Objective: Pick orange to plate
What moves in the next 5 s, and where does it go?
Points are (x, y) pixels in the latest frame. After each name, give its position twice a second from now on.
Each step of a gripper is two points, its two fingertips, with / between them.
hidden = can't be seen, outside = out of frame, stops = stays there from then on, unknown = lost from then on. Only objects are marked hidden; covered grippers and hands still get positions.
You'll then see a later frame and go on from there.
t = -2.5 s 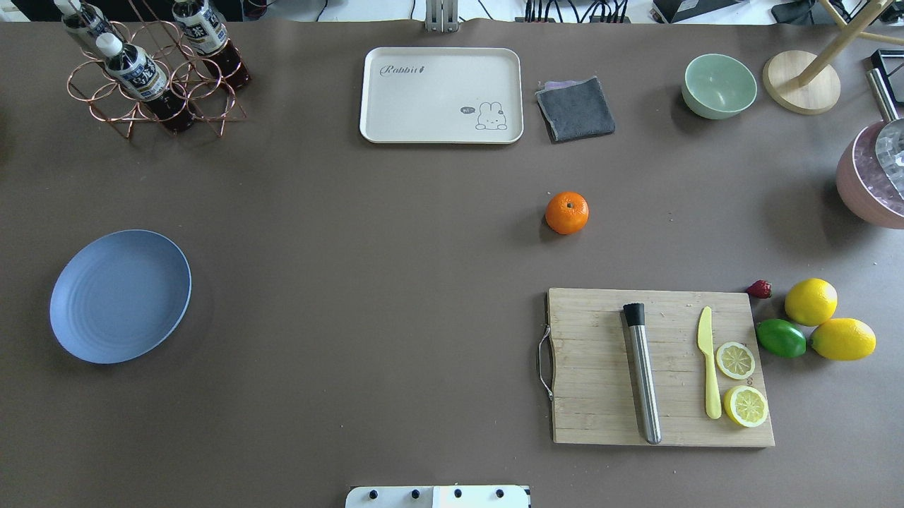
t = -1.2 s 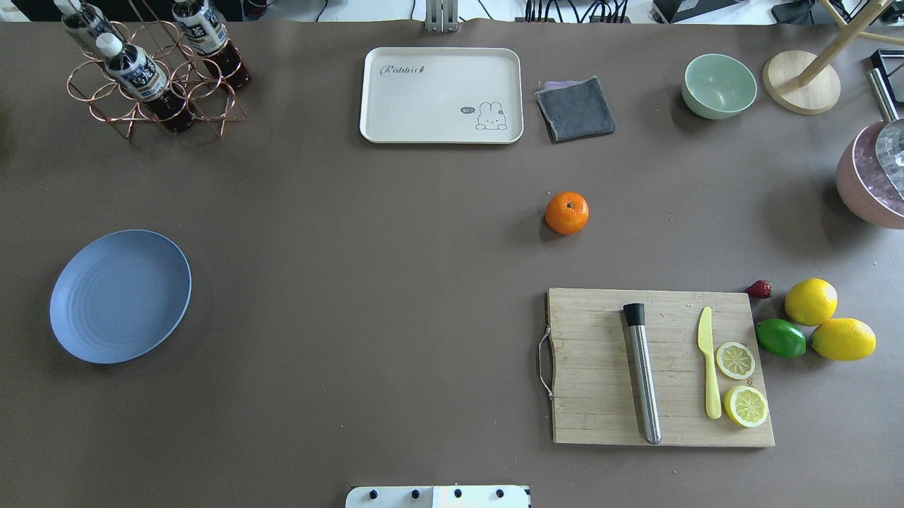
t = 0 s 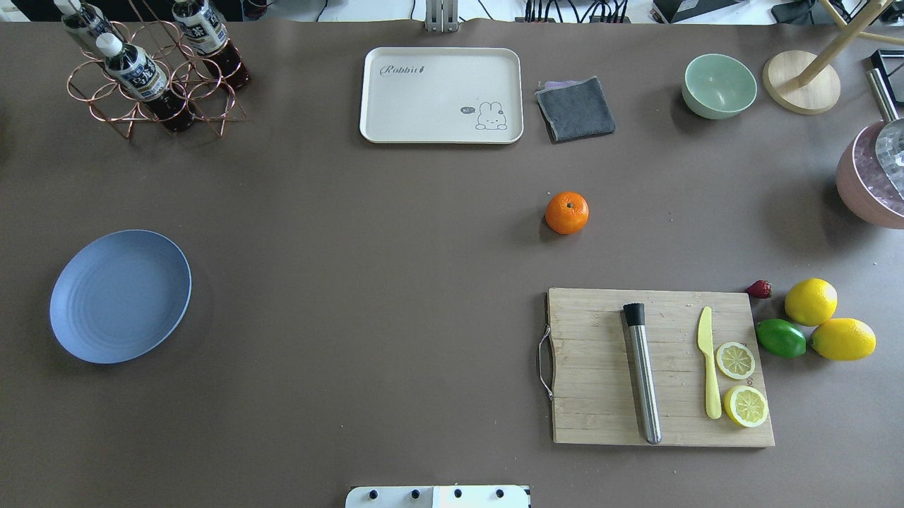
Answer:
blue plate: (121, 296) (121, 296) (121, 296) (121, 296) (121, 296) (121, 296) (121, 296) (134, 289) (192, 272) (308, 259) (413, 273)
robot's left gripper: outside outside outside outside outside (17, 266)/(64, 271) (46, 273)/(85, 278) (77, 272)/(84, 273) (111, 257)/(112, 257) (238, 240)/(240, 240) (346, 280)/(348, 279)
robot's right gripper: outside outside outside outside outside outside outside outside outside (901, 227)/outside (755, 198)/(804, 196)

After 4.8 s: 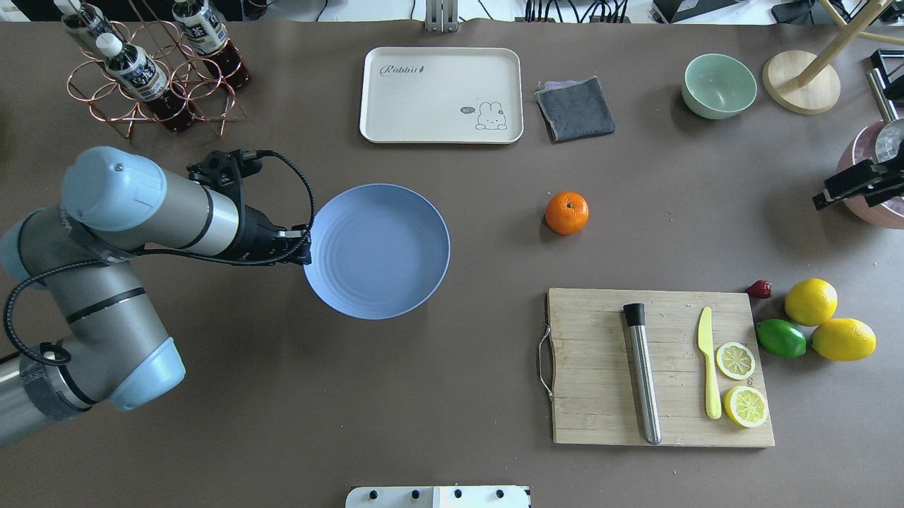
blue plate: (377, 251) (435, 290) (444, 299) stops
orange: (566, 213) (566, 213) (566, 213) (566, 213) (566, 213) (565, 212) (523, 234) (453, 277) (435, 306) (440, 304) (445, 302)
robot's left gripper: (310, 260)/(312, 259) (373, 299)/(375, 299) (376, 303)/(379, 303) (362, 305)/(393, 300) (354, 305)/(398, 297) (350, 297)/(394, 289) (328, 268)/(373, 258) (248, 232)/(298, 225) (231, 227)/(281, 222) stops
robot's right gripper: (811, 204)/(860, 201) (682, 200)/(732, 199) (604, 214)/(655, 215) (564, 210)/(614, 212) (545, 208)/(594, 209) (543, 208)/(586, 208) (517, 201)/(557, 204) (426, 273)/(471, 280) (415, 297)/(458, 302) (422, 294)/(463, 299) (422, 296)/(465, 300)

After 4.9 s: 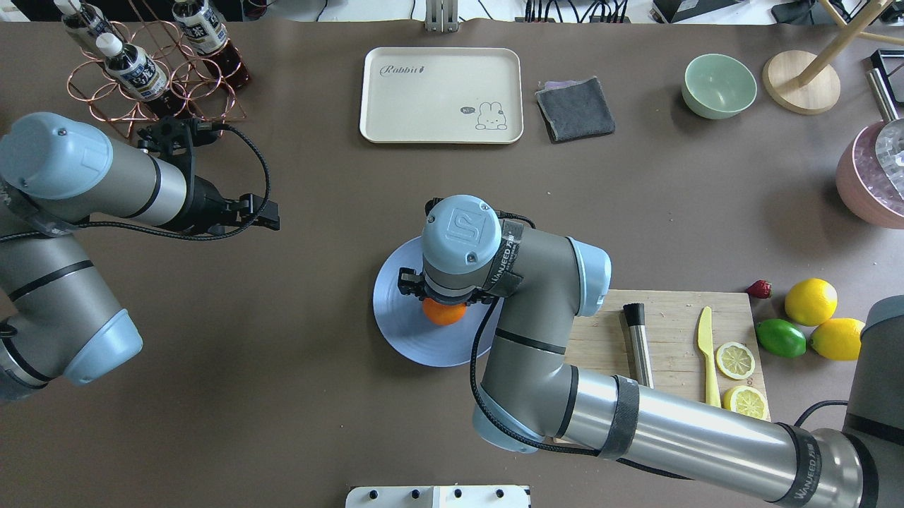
robot's left gripper: (227, 229)/(277, 223) (225, 226)/(275, 220) (107, 213)/(158, 214) outside outside outside outside outside outside outside outside
robot's right gripper: (423, 296)/(465, 300) (430, 269)/(485, 277) (580, 178)/(637, 181) (806, 153)/(861, 144) outside outside stops

